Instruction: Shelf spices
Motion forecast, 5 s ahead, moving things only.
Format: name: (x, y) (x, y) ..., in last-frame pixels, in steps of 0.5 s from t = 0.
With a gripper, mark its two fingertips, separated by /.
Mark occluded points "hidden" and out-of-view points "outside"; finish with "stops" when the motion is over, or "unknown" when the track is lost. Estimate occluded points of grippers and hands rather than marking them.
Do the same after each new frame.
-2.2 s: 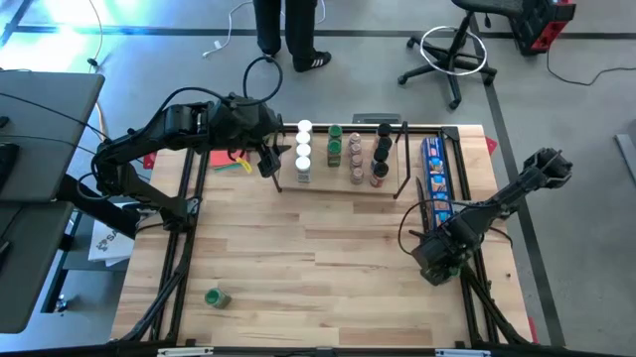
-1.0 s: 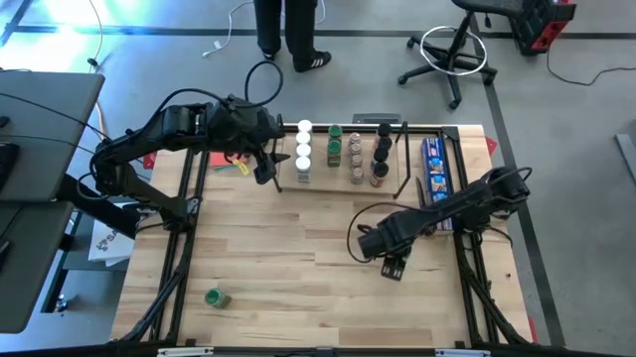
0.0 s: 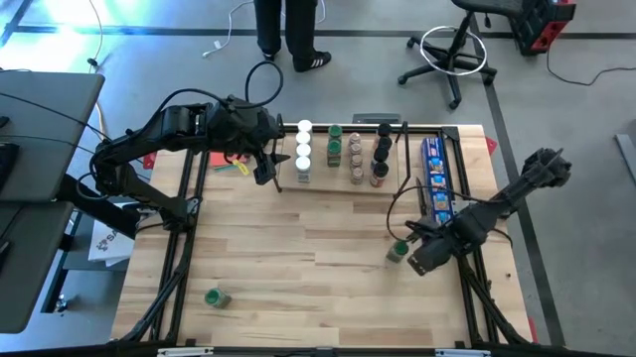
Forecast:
green-capped spice jar: (397, 252) (396, 252) (391, 250) (386, 249) (381, 248) (375, 248) (365, 247) (354, 247) stops
robot's left gripper: (284, 136)/(290, 155) (284, 136)/(290, 155) (284, 136)/(290, 155) (284, 135)/(290, 155) (291, 134)/(297, 153) (292, 137)/(298, 157) (294, 139)/(299, 159) (306, 150)/(309, 170) (324, 174)/(332, 189) (324, 208)/(335, 219) (346, 247)/(357, 256)
robot's right gripper: (425, 257)/(431, 252) (404, 245)/(404, 244) (403, 242)/(403, 242) (390, 241)/(390, 241) (380, 226)/(380, 226) (410, 249)/(410, 249) (385, 255)/(385, 255) (360, 243)/(360, 243) (390, 229)/(390, 229) (404, 208)/(404, 208) (412, 228)/(412, 228)

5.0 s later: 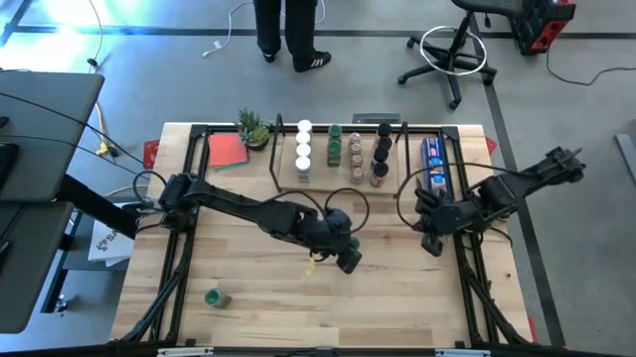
robot's left gripper: (346, 247)/(357, 256) (306, 260)/(319, 269) (304, 264)/(321, 273) (309, 265)/(326, 279) (331, 255)/(347, 269) (344, 246)/(362, 254) (343, 236)/(361, 244) (346, 233)/(364, 241) (348, 225)/(365, 234) (353, 212)/(367, 227) (338, 247)/(355, 260)
robot's right gripper: (412, 228)/(412, 228) (429, 228)/(429, 228) (428, 223)/(428, 223) (428, 224)/(428, 224) (426, 221)/(426, 221) (426, 221)/(426, 221) (426, 221)/(426, 221) (425, 222)/(425, 222) (424, 222)/(424, 222) (423, 219)/(423, 219) (409, 215)/(409, 215)

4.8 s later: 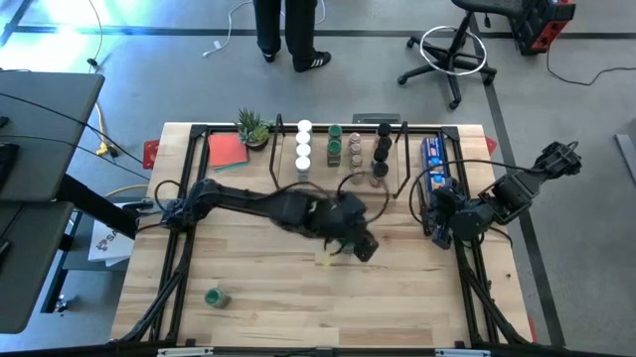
green-capped spice jar: (349, 244) (349, 244) hidden hidden (336, 255) (336, 255) hidden hidden hidden hidden hidden
robot's left gripper: (359, 220)/(375, 235) (321, 277)/(338, 290) (334, 266)/(340, 272) (332, 248)/(335, 252) (315, 237)/(316, 242) (309, 254)/(311, 260) (324, 258)/(336, 269) (328, 249)/(342, 260) (326, 248)/(338, 260) (331, 246)/(340, 254) (337, 195)/(339, 208)
robot's right gripper: (420, 214)/(420, 214) (381, 219)/(381, 219) (362, 232)/(362, 232) (356, 247)/(356, 247) (346, 248)/(346, 248) (371, 232)/(371, 232) (395, 228)/(395, 228) (411, 242)/(411, 242) (416, 231)/(416, 231) (414, 221)/(414, 221) (414, 220)/(414, 220)

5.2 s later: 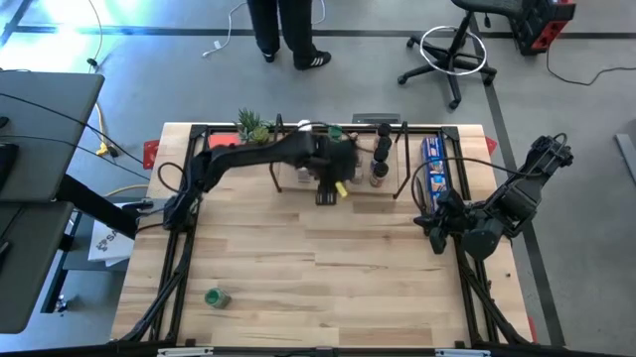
robot's left gripper: (335, 177)/(335, 189) (331, 167)/(330, 180) (330, 160)/(329, 174) (328, 155)/(327, 171) (318, 155)/(318, 171) (324, 152)/(324, 166) (323, 156)/(322, 168) (330, 160)/(330, 169) (330, 156)/(330, 166) (323, 156)/(323, 166) (315, 153)/(316, 167)

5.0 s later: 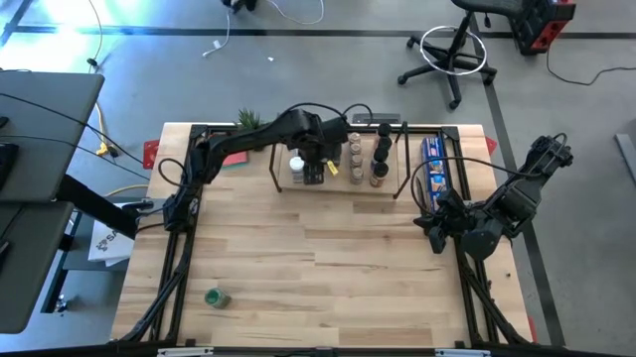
robot's left gripper: (315, 153)/(316, 167) (317, 151)/(316, 169) (315, 157)/(313, 173) (320, 163)/(318, 175) (337, 165)/(333, 177) (337, 153)/(333, 170) (335, 146)/(332, 162) (328, 158)/(330, 177) (290, 228)/(296, 247) (231, 273)/(227, 294) (209, 275)/(198, 299)
robot's right gripper: (414, 221)/(414, 221) (414, 222)/(414, 222) (414, 225)/(414, 225) (414, 225)/(414, 225) (414, 224)/(414, 224) (414, 224)/(414, 224) (414, 225)/(414, 225) (414, 224)/(414, 224) (412, 212)/(412, 212) (412, 209)/(412, 209) (407, 203)/(408, 202)

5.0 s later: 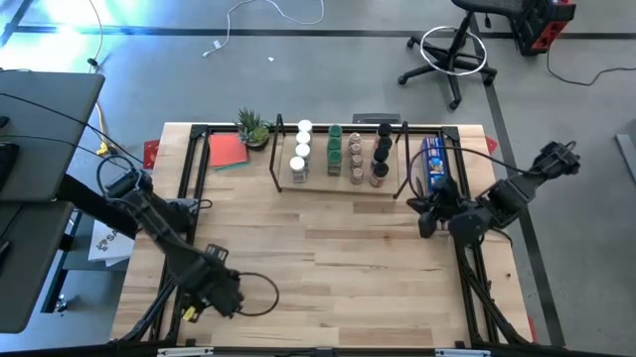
robot's left gripper: (209, 275)/(198, 299) (195, 287)/(179, 311) (202, 287)/(188, 310) (225, 288)/(211, 309) (230, 287)/(222, 301) (247, 273)/(241, 286) (323, 210)/(321, 223) (342, 177)/(340, 189) (338, 170)/(335, 184) (344, 163)/(340, 178) (320, 172)/(321, 187)
robot's right gripper: (407, 203)/(408, 202) (404, 193)/(405, 192) (393, 197)/(395, 196) (378, 210)/(379, 209) (376, 214)/(377, 213) (376, 215)/(377, 214) (382, 227)/(383, 226) (389, 234)/(389, 233) stops

